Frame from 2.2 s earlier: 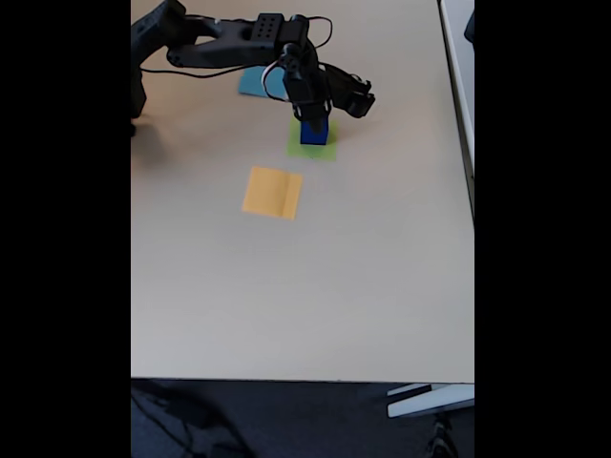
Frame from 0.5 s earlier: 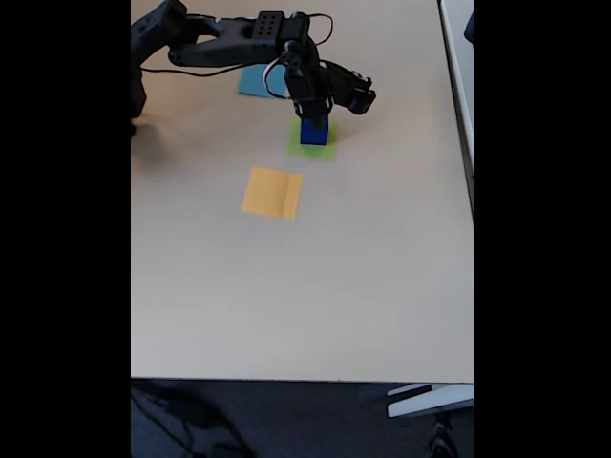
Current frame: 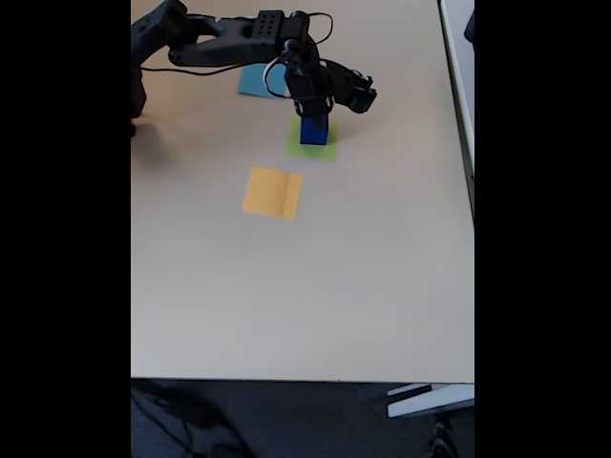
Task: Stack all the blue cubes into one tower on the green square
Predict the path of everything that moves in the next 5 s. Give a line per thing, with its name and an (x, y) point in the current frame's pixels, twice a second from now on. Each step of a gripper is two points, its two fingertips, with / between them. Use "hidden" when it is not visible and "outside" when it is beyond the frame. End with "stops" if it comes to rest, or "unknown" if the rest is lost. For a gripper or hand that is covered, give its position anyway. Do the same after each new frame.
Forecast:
gripper: (323, 125)/(323, 125) (323, 125)/(323, 125) (322, 129)/(322, 129) (331, 122)/(331, 122) (333, 66)/(333, 66) (341, 42)/(341, 42) (333, 57)/(333, 57) (330, 70)/(330, 70) (330, 72)/(330, 72) (331, 76)/(331, 76) (330, 79)/(330, 79)

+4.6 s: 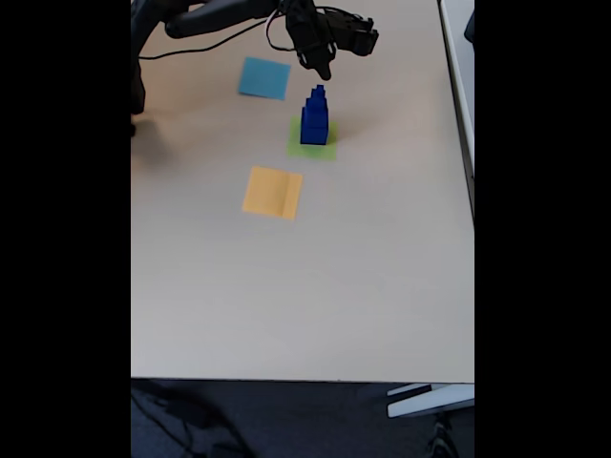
gripper: (331, 76)/(331, 76) (330, 79)/(330, 79) (329, 79)/(329, 79) (328, 83)/(328, 83) (330, 82)/(330, 82) (326, 73)/(326, 73) (315, 76)/(315, 76) (320, 78)/(320, 78) (321, 79)/(321, 79) (323, 83)/(323, 83) (324, 86)/(324, 86)

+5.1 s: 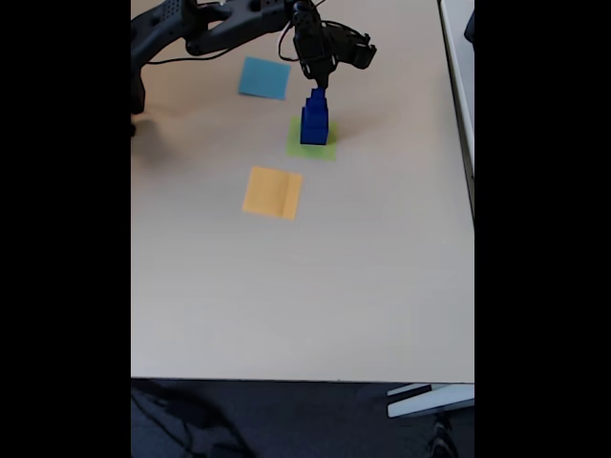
gripper: (325, 87)/(325, 87) (325, 87)/(325, 87) (324, 91)/(324, 91) (322, 79)/(322, 79) (323, 28)/(323, 28) (311, 33)/(311, 33) (300, 40)/(300, 40) (279, 64)/(279, 64) (260, 84)/(260, 84) (245, 95)/(245, 95) (244, 95)/(244, 95)

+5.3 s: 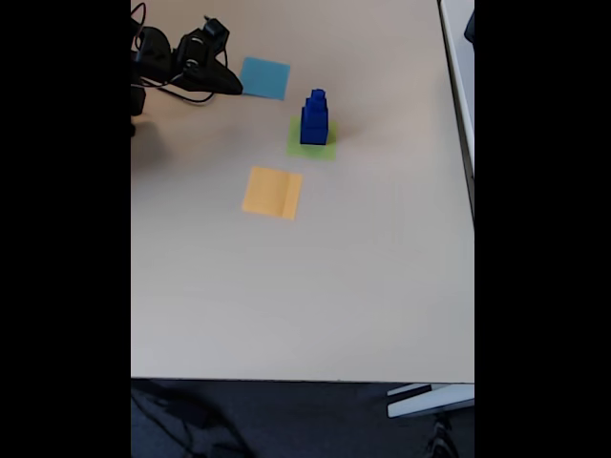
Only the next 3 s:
gripper: (242, 96)/(242, 96) (223, 109)/(223, 109) stops

